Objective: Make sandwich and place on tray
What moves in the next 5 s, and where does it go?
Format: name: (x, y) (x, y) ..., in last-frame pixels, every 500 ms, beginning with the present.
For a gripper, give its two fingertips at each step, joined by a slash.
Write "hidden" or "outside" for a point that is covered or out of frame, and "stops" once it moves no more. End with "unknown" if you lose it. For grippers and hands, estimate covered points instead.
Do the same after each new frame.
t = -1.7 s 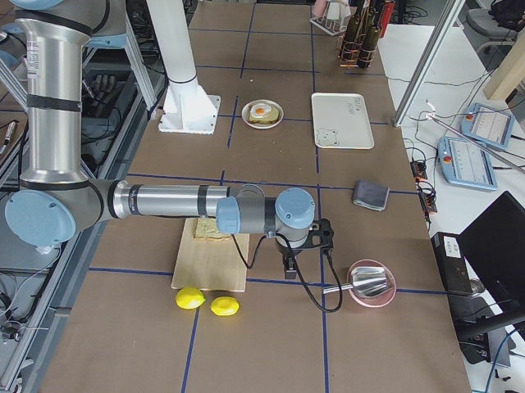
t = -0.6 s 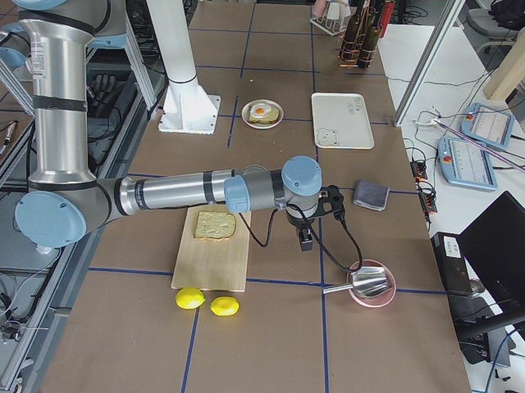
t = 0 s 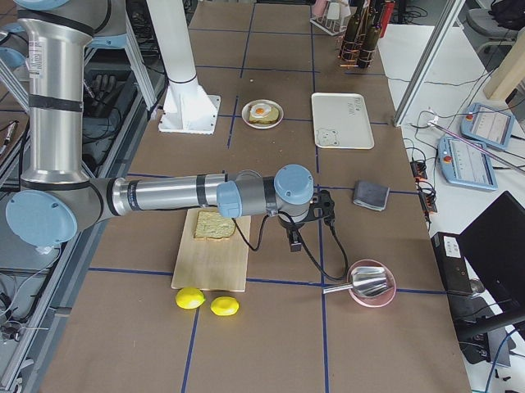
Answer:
robot's left gripper: (319, 2)/(312, 8) (316, 16)/(310, 21) stops
robot's right gripper: (289, 215)/(292, 243) (281, 210)/(280, 236) (256, 211)/(254, 235) (231, 213)/(227, 236) (222, 220)/(218, 243) (215, 224)/(211, 246) (212, 228)/(209, 245) (210, 232)/(208, 243) (209, 233)/(208, 244) (209, 237)/(209, 240) (213, 230)/(213, 232)

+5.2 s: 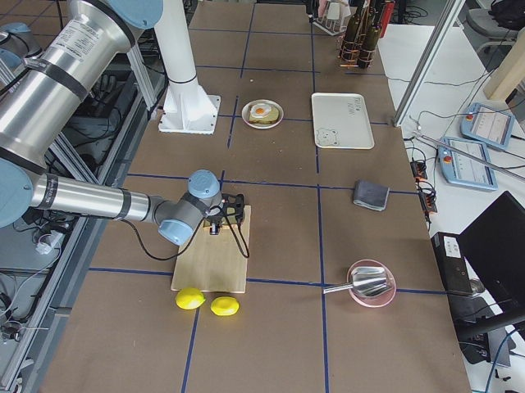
slice of bread: (221, 215) (250, 188) (271, 160) (275, 127) (271, 111) (266, 109) stops
robot's left gripper: (315, 19)/(311, 23) (315, 19)/(311, 24) (315, 20)/(311, 24) (315, 20)/(311, 24) (315, 20)/(311, 25) (314, 20)/(310, 24) (314, 20)/(310, 25) (313, 24)/(309, 28) (298, 46)/(296, 50) (281, 74)/(280, 79) (272, 89)/(272, 94)
robot's right gripper: (218, 224)/(218, 226) (243, 200)/(243, 202) (276, 163)/(276, 165) (275, 126)/(275, 128) (266, 111)/(265, 112) (262, 111)/(262, 112) (262, 110)/(261, 116) (270, 100)/(267, 117) (286, 111)/(283, 127) (294, 129)/(295, 145) (299, 132)/(300, 149)

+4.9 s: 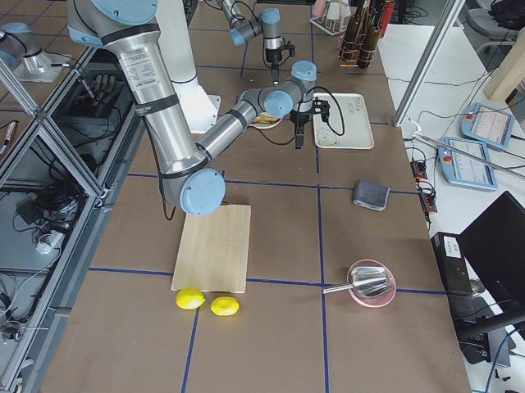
slice of bread: (265, 111) (265, 111) (265, 110) (265, 110) (269, 107) (281, 101) (293, 94) (316, 96) (340, 99) (349, 104) (348, 107)
white plate with toast and fried egg: (262, 114) (262, 114) (262, 114) (262, 114) (267, 112) (279, 106) (291, 100) (314, 102) (339, 105) (347, 110) (346, 113)
robot's left gripper: (274, 86)/(274, 91) (264, 96)/(264, 101) (263, 101)/(263, 104) (263, 102)/(263, 104) (263, 103)/(263, 105) (264, 103)/(264, 103) (279, 96)/(279, 96) (303, 101)/(304, 101) (326, 100)/(327, 100) (330, 103)/(330, 103) (321, 97)/(329, 98)
robot's right gripper: (298, 132)/(299, 149) (300, 133)/(301, 149) (301, 132)/(301, 148) (301, 131)/(302, 147) (302, 131)/(302, 147) (302, 130)/(302, 147) (304, 135)/(306, 152) (312, 156)/(316, 174) (319, 174)/(325, 195) (321, 177)/(326, 199) (321, 177)/(327, 199)

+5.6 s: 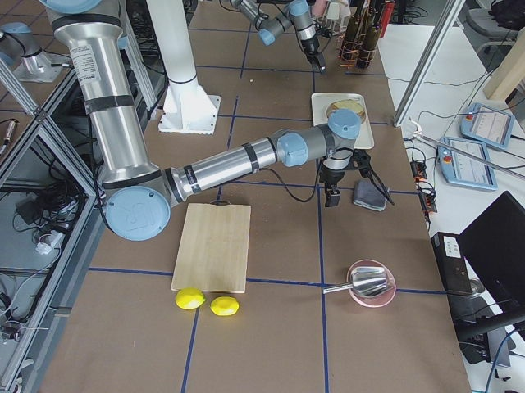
robot's left gripper: (315, 70)/(322, 74) (311, 39)/(311, 47) (312, 10)/(307, 19) outside/(298, 1) outside/(294, 1) outside stops
robot's right gripper: (322, 183)/(328, 206) (326, 207)/(334, 232) (317, 228)/(325, 255) (311, 234)/(319, 262) (299, 239)/(303, 268) (292, 243)/(294, 272) (292, 243)/(294, 273) (296, 250)/(298, 280) (297, 256)/(300, 286) stops

